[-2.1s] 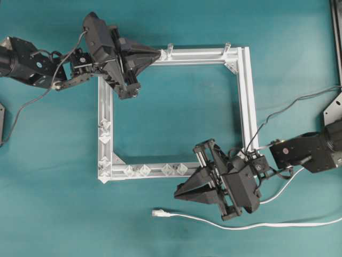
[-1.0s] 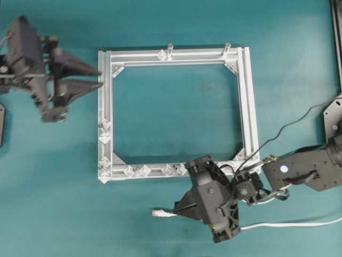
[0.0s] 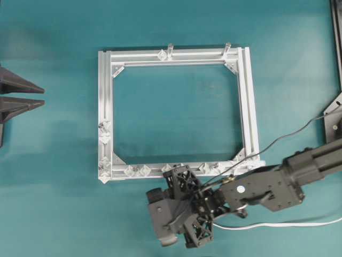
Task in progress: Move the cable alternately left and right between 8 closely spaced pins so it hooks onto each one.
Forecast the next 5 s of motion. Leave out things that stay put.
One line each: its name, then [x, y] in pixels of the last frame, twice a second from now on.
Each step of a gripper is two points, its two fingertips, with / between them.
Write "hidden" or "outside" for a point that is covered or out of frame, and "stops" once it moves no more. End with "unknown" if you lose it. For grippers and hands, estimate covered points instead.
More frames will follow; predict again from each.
white cable: [267, 214] [267, 214] [267, 214] [270, 214] [287, 212] [290, 206] [285, 203] [283, 202] [282, 202] [278, 197] [273, 192]
right gripper: [172, 204]/[177, 219] [173, 207]/[177, 221] [176, 212]/[177, 216] [186, 209]/[187, 213] [229, 197]/[229, 200] [253, 170]/[252, 173] [245, 168]/[242, 171] [243, 168]/[239, 170] [242, 167]/[239, 169] [233, 147]/[230, 149] [222, 129]/[219, 131]

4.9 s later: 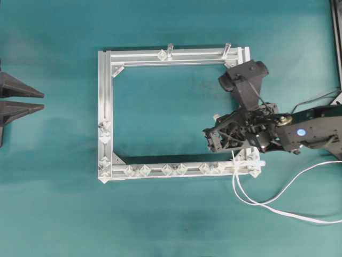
white cable: [274, 192] [268, 193] [268, 194] [268, 196] [269, 197] [269, 197] [269, 197] [270, 196] [270, 192] [265, 188] [260, 187]
right gripper: [226, 128]/[222, 131] [199, 134]/[196, 136] [194, 146]/[190, 149] [195, 162]/[192, 164] [199, 168]/[196, 171] [199, 170]/[196, 172] [199, 170]/[196, 172] [202, 180]/[199, 182] [208, 197]/[205, 199] [197, 203]/[194, 206] [182, 205]/[178, 208]

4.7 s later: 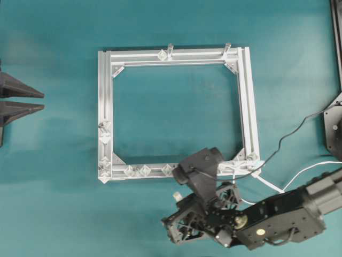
white cable: [262, 187] [258, 186] [255, 186] [254, 186] [253, 186] [253, 185] [252, 185] [252, 185] [251, 183] [248, 181] [243, 178]
right gripper: [188, 207]/[185, 209] [177, 205]/[174, 207] [167, 199]/[164, 201] [162, 179]/[159, 181] [160, 173]/[157, 176] [159, 171]/[156, 173] [159, 169]/[156, 171] [159, 169]/[156, 171] [158, 158]/[154, 160] [150, 150]/[147, 152] [138, 145]/[135, 147]

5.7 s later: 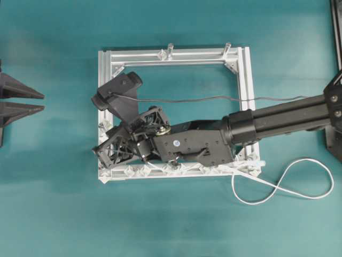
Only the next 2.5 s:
right gripper: [122, 137]/[119, 140] [124, 152]/[121, 154] [126, 166]/[123, 169] [126, 169]/[123, 171] [126, 172]/[122, 175] [126, 192]/[123, 194]

